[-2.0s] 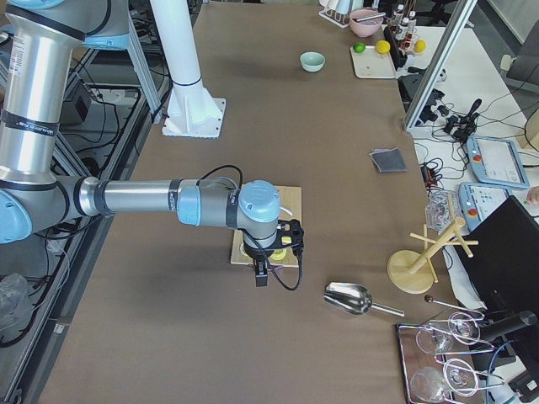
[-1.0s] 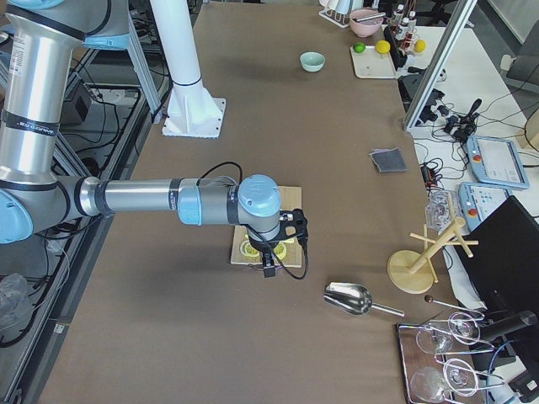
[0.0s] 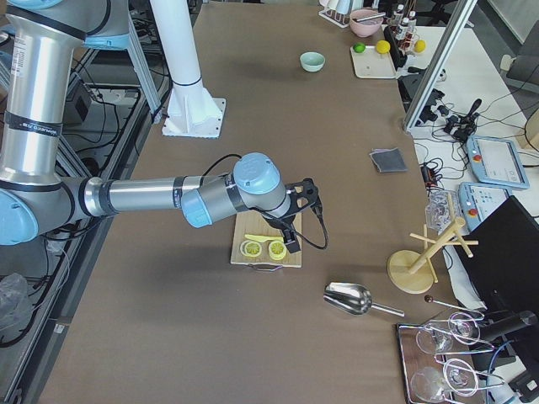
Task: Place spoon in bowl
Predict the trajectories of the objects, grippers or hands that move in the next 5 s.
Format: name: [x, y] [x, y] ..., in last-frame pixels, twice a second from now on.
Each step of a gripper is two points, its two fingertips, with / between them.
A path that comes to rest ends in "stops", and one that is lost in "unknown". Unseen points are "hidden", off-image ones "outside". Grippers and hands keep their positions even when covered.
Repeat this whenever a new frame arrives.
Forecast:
light green bowl: [312, 61] [312, 61] [312, 61] [312, 61] [313, 62] [314, 63] [316, 64] [312, 81] [308, 97] [303, 105] [298, 112]
robot's left gripper: outside outside [309, 3]/[304, 8] [314, 30]/[310, 34] [319, 47]/[316, 52] [318, 58]/[315, 62] [318, 62]/[317, 63] [319, 75]/[319, 75] [305, 98]/[305, 99] [298, 108]/[298, 109] [306, 89]/[304, 94]
robot's right gripper: [289, 216]/[297, 244] [299, 200]/[304, 226] [308, 183]/[307, 206] [307, 176]/[307, 198] [301, 177]/[302, 200] stops

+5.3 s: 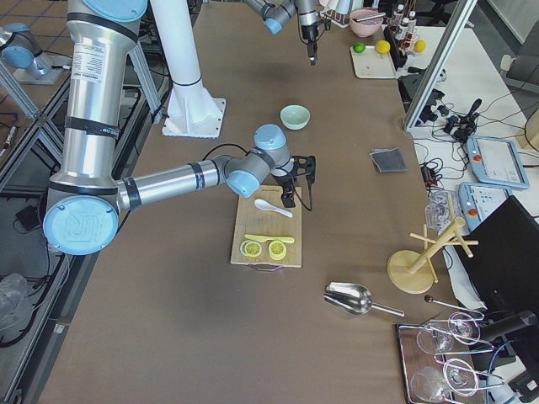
white spoon: [273, 207] [273, 207] [273, 207] [273, 207] [278, 193] [286, 173] [293, 154] [300, 123] stops
robot's left gripper: [315, 62]/[312, 67] [318, 34]/[314, 39] stops
robot's right gripper: [295, 184]/[293, 206] [282, 197]/[276, 217] [279, 200]/[273, 217] [281, 203]/[277, 217] [281, 208]/[279, 212] [286, 193]/[285, 196] [301, 155]/[299, 157] [306, 124]/[304, 126] [311, 113]/[308, 116] [309, 113]/[303, 119] [304, 108]/[295, 122]

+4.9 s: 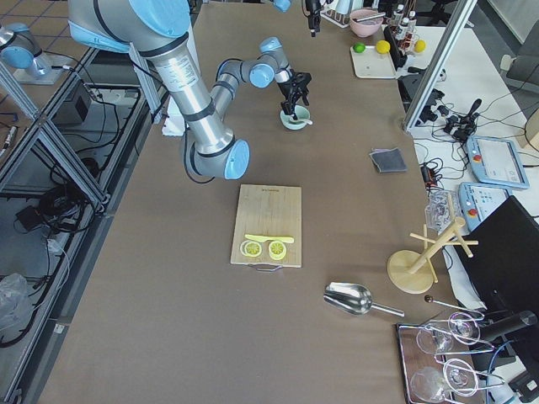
robot's left gripper: [317, 34]/[313, 39] [320, 26]/[315, 31] outside/[315, 2] outside outside outside outside stops
robot's right gripper: [307, 107]/[296, 120] [301, 123]/[296, 137] [301, 148]/[301, 164] [292, 187]/[299, 208] [275, 241]/[279, 269] [262, 262]/[263, 293] [259, 263]/[260, 295] [259, 259]/[260, 291] [258, 258]/[259, 290] [252, 259]/[256, 291] [250, 260]/[255, 292]

